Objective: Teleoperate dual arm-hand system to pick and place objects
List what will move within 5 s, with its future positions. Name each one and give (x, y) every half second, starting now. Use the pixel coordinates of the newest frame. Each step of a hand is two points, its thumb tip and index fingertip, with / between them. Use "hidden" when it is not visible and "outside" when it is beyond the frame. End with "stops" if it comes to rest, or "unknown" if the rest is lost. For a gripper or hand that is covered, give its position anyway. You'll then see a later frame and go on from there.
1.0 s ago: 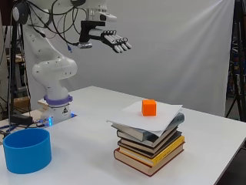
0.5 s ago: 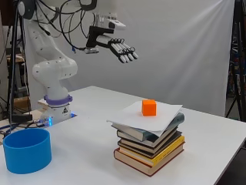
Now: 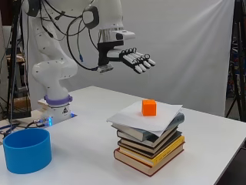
orange cube: (149, 108) (149, 108) (148, 109) (143, 109) (119, 72) (69, 71) (36, 105) (35, 118) (32, 132) (30, 147) (30, 147)
five-fingered robot hand: (141, 65)/(154, 65) (148, 93)/(160, 92) (150, 106)/(161, 109) (147, 105)/(153, 108) (125, 70)/(126, 73) (81, 70)/(75, 70) (49, 103)/(38, 109) (50, 111)/(40, 116) (58, 99)/(44, 107) (66, 87)/(48, 97) (86, 69)/(78, 74)

